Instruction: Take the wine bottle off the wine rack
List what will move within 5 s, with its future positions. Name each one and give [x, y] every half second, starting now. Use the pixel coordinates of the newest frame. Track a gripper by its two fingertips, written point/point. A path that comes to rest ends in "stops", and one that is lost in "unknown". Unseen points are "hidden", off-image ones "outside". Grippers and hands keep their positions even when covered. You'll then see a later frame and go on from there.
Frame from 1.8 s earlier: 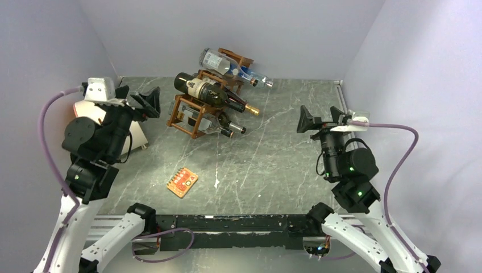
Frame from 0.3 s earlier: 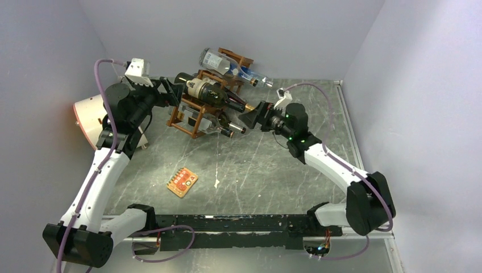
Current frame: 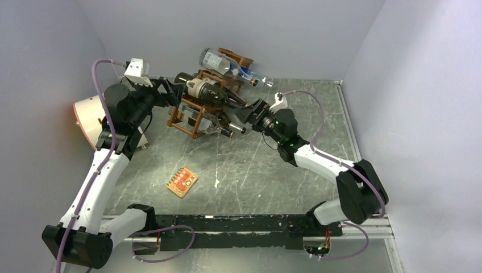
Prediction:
dark green wine bottle with cream label: [206, 91] [206, 91] [206, 91] [206, 91] [206, 91] [207, 92] [209, 90] [215, 82] [250, 64] [300, 70] [320, 90]
robot's left gripper: [163, 81]/[185, 85] [165, 80]/[187, 85] [171, 81]/[193, 87] [173, 82]/[195, 88] [174, 82]/[196, 88] [174, 82]/[196, 88] [172, 82]/[194, 87] [171, 82]/[193, 87] [166, 83]/[189, 87] [168, 84]/[191, 88] [170, 84]/[192, 88]
robot's right gripper: [234, 110]/[245, 117] [228, 103]/[236, 114] [230, 96]/[235, 108] [229, 94]/[232, 106] [230, 96]/[230, 101] [230, 96]/[230, 101] [234, 93]/[233, 98] [241, 88]/[240, 93] [272, 73]/[268, 77] [332, 86]/[327, 90] [345, 110]/[341, 115]

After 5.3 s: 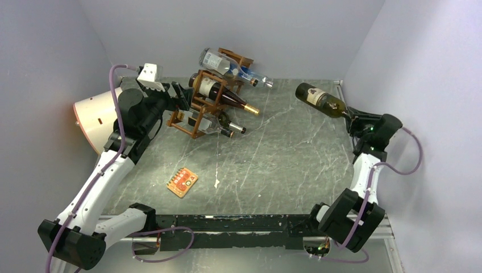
dark green wine bottle with cream label: [324, 102] [339, 108] [332, 115] [326, 116] stops
robot's left gripper: [170, 85]/[193, 89] [171, 85]/[194, 89] [173, 86]/[195, 90] [174, 86]/[196, 90] [174, 86]/[197, 90] [175, 87]/[198, 91] [176, 87]/[198, 91] [176, 87]/[198, 92] [175, 80]/[198, 83] [163, 71]/[187, 74] [161, 76]/[186, 79]
robot's right gripper: [349, 108]/[347, 114] [365, 106]/[367, 112] [344, 100]/[349, 105] [337, 93]/[344, 96] [334, 91]/[340, 93] [331, 96]/[337, 98] [328, 92]/[345, 98] [331, 84]/[355, 93] [327, 88]/[352, 96] [287, 83]/[308, 87] [244, 82]/[261, 92]

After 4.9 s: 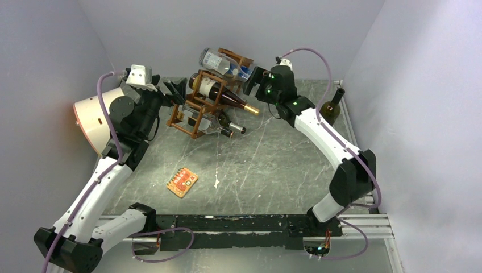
robot's right gripper: [244, 85]/[263, 92] [247, 75]/[256, 91] [248, 71]/[251, 87] [248, 67]/[248, 84] [247, 67]/[245, 81] [243, 70]/[242, 82] [244, 71]/[242, 81] [244, 70]/[242, 76] [245, 67]/[244, 74] [250, 67]/[249, 73] [254, 67]/[253, 73]

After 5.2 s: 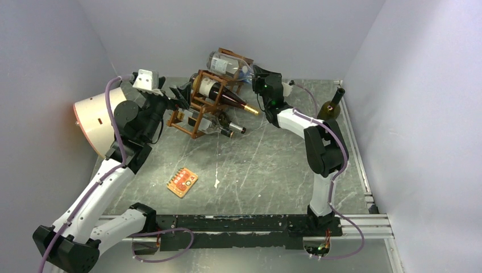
large clear bottle with white label: [232, 66] [237, 63] [246, 56] [252, 53] [249, 55] [245, 57] [246, 59] [276, 86] [284, 122] [299, 145] [314, 147]
robot's left gripper: [166, 78]/[191, 83] [167, 78]/[192, 83] [168, 78]/[193, 83] [170, 79]/[195, 84] [172, 80]/[196, 85] [173, 80]/[197, 85] [170, 79]/[195, 85] [172, 79]/[197, 86] [177, 82]/[201, 89] stops
robot's right gripper: [255, 66]/[254, 72] [261, 64]/[259, 70] [271, 55]/[269, 61] [281, 54]/[278, 61] [275, 55]/[273, 62] [271, 55]/[269, 62] [277, 53]/[275, 60] [309, 81]/[307, 88] [308, 108]/[310, 115] [313, 124]/[319, 128] [328, 120]/[336, 122]

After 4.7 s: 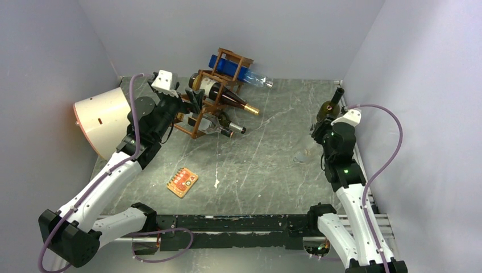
large clear bottle with white label: [308, 149] [320, 146] [327, 142] stops
robot's right gripper: [319, 123]/[326, 126] [334, 116]/[342, 119] [343, 115]/[351, 119] [340, 123]/[347, 127] [340, 118]/[347, 122] [338, 118]/[350, 124] [351, 93]/[373, 105] [298, 88]/[319, 87] [229, 125]/[245, 120] [216, 135]/[228, 131] [217, 134]/[221, 133]

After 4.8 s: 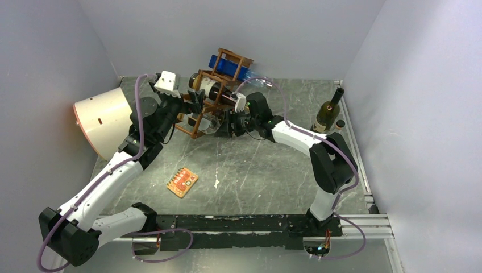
clear bottle with black and gold label: [202, 121] [212, 126] [223, 130] [239, 153] [257, 160] [280, 143] [297, 124] [302, 105] [317, 94] [318, 96] [320, 98]
robot's left gripper: [180, 83]/[204, 90] [182, 83]/[206, 91] [184, 84]/[207, 92] [187, 84]/[210, 92] [202, 86]/[223, 97] [215, 95]/[236, 110] [201, 90]/[225, 101] stops
robot's right gripper: [215, 135]/[223, 133] [219, 134]/[222, 133] [238, 138]/[242, 136] [256, 146]/[261, 145] [266, 144]/[272, 143] [284, 122]/[292, 122] [302, 111]/[309, 111] [299, 86]/[306, 86] [319, 77]/[326, 78] [323, 82]/[330, 83] [326, 83]/[333, 84]

